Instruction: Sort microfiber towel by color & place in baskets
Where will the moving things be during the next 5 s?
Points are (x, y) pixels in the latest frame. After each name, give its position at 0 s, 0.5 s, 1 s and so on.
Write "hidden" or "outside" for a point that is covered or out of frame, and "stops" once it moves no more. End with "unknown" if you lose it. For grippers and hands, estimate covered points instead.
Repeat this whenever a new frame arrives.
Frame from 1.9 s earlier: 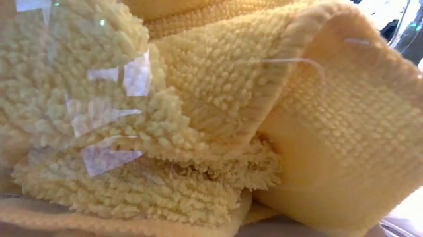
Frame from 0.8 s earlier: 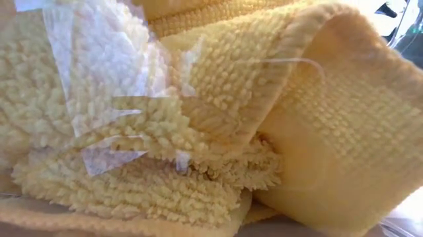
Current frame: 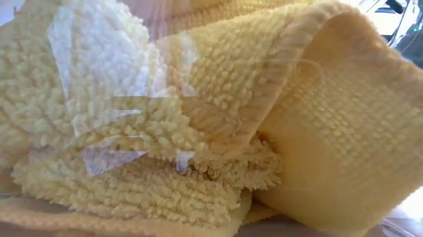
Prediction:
clear plastic bin: (194, 115) (194, 115) (209, 118) (225, 121) (228, 120) (225, 118) stops
yellow microfiber towel: (199, 122) (199, 124) (222, 129) (245, 135) (248, 133) (241, 128) stops

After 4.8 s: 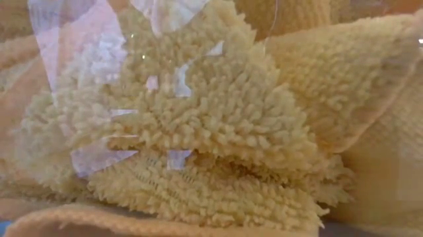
clear plastic bin: (225, 118) (225, 118) (225, 118) (225, 118) (225, 118) (225, 118) (220, 118) (215, 118) stops
yellow microfiber towel: (241, 128) (241, 128) (241, 128) (241, 128) (241, 128) (241, 128) (234, 128) (228, 127) (223, 126) stops

